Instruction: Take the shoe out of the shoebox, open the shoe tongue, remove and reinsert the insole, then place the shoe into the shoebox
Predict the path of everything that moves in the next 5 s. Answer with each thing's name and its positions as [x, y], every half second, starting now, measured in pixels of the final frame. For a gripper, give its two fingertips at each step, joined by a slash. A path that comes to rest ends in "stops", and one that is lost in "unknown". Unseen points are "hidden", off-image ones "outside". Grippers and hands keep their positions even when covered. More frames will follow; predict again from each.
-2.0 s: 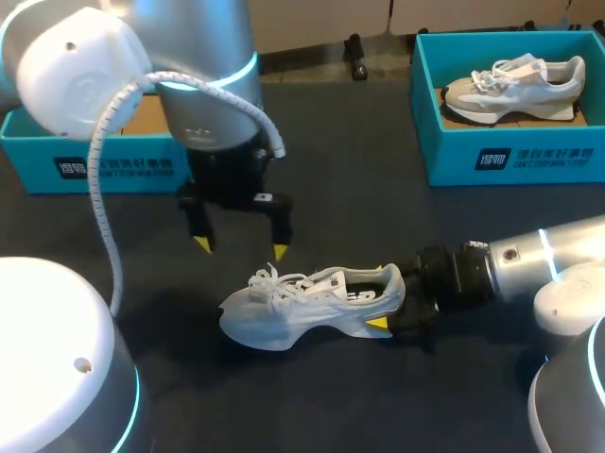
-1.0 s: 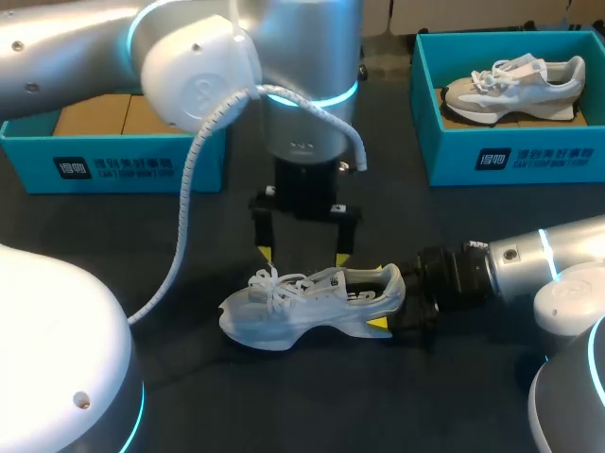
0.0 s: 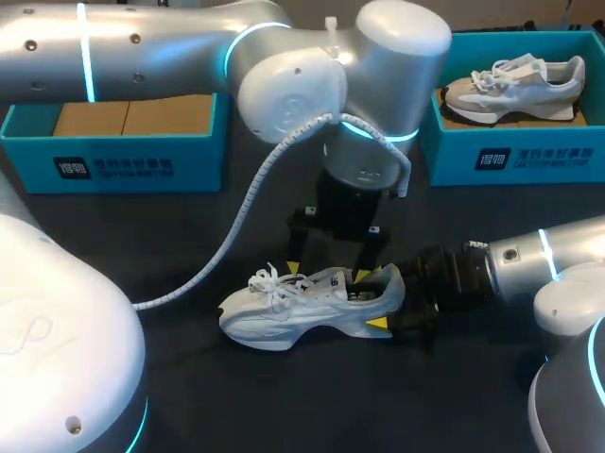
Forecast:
robot's left gripper: [297, 273]/[351, 278] [297, 277]/[347, 285] [291, 285]/[340, 295] [297, 284]/[333, 291] [305, 283]/[326, 286] [304, 283]/[324, 285] [307, 281]/[318, 282] [298, 278]/[301, 278] [263, 279]/[266, 279] [241, 289]/[244, 289] [219, 297]/[247, 293]

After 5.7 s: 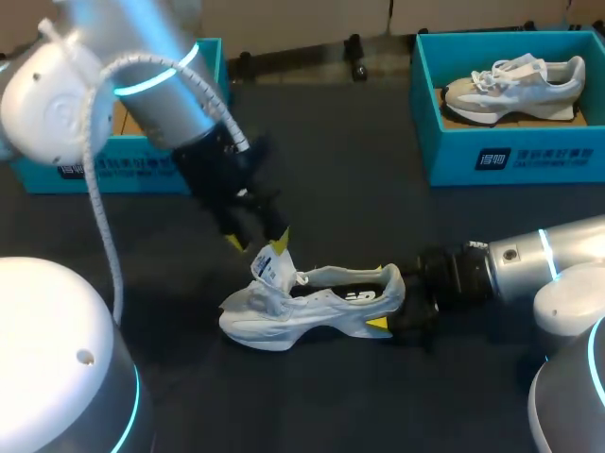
robot's left gripper: [251, 246]/[282, 250] [282, 238]/[282, 239] [286, 236]/[287, 236] [302, 245]/[302, 246] [302, 253]/[302, 254] [323, 271]/[323, 272] [335, 285]/[335, 286] [338, 283]/[338, 284] [340, 286]/[340, 287] [335, 301]/[335, 301] [326, 310]/[326, 310]

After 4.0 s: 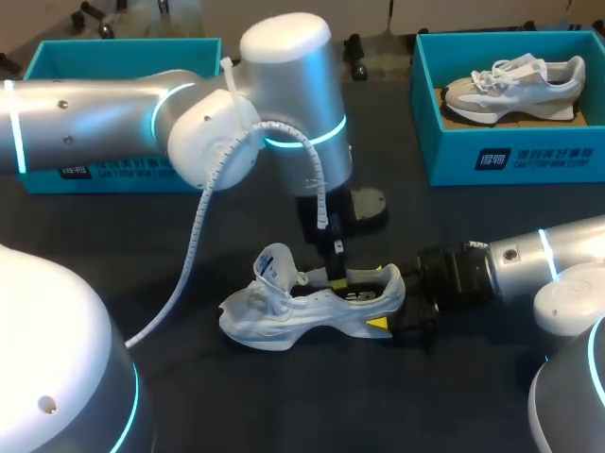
blue and black insole: [320, 301] [320, 301] [320, 301] [320, 301] [320, 301] [320, 301] [320, 301] [320, 299] [320, 295] [320, 291] [322, 288]
robot's left gripper: [340, 286]/[340, 287] [335, 301]/[335, 301] [326, 310]/[326, 310] [325, 316]/[325, 317] [331, 308]/[331, 322] [331, 304]/[332, 319] [335, 310]/[335, 311] [332, 299]/[332, 299] [325, 290]/[325, 290] [322, 281]/[322, 281] [321, 276]/[321, 276]

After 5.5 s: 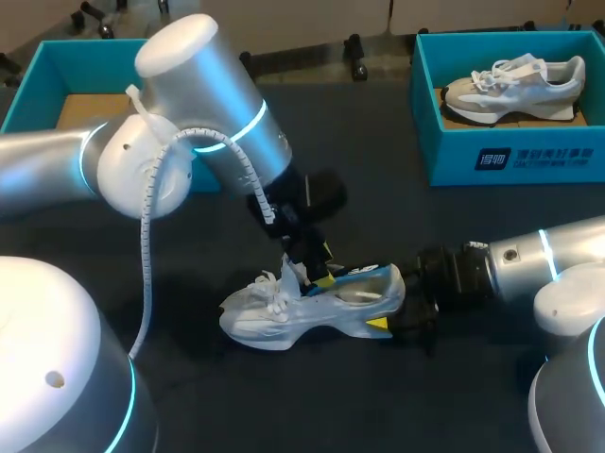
robot's left gripper: [326, 263]/[329, 283] [326, 262]/[327, 285] [326, 265]/[328, 289] [335, 275]/[337, 295] [348, 282]/[348, 283] [348, 273]/[348, 274] [336, 251]/[340, 273] [340, 247]/[344, 270] [348, 248]/[352, 269] [351, 252]/[354, 271] [360, 256]/[360, 257]

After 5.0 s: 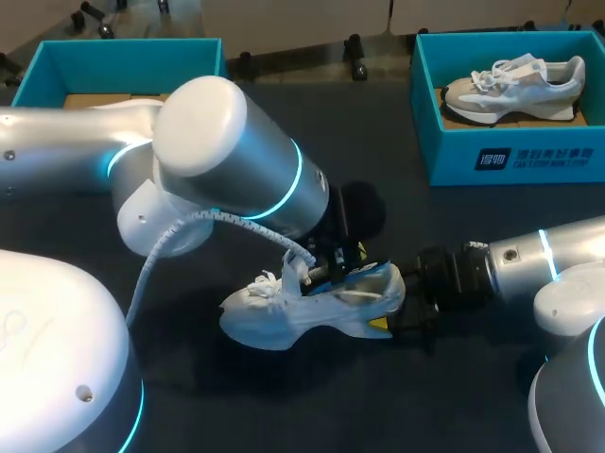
robot's left gripper: [360, 256]/[360, 257] [350, 253]/[350, 254] [333, 254]/[333, 255] [321, 254]/[324, 288] [325, 268]/[330, 302] [331, 267]/[340, 301] [335, 263]/[348, 303] [341, 261]/[353, 296] [342, 264]/[352, 292] [347, 264]/[356, 288] [350, 263]/[358, 285]

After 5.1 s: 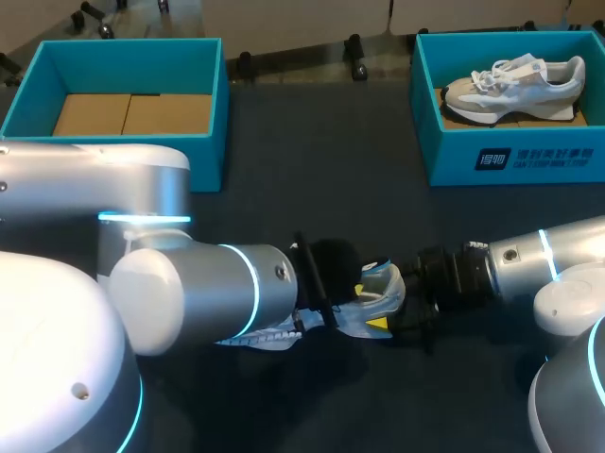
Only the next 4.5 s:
blue and black insole: [322, 287] [323, 285] [329, 284] [340, 284] [348, 283] [368, 279] [390, 270] [392, 252] [381, 231] [371, 210]
robot's left gripper: [349, 264]/[357, 285] [351, 273]/[352, 276] [361, 272]/[362, 275] [374, 267]/[375, 270] [382, 265]/[384, 268] [412, 264]/[414, 267] [439, 251]/[441, 253] [447, 226]/[448, 229] [439, 177]/[440, 179] [405, 169]/[405, 171]

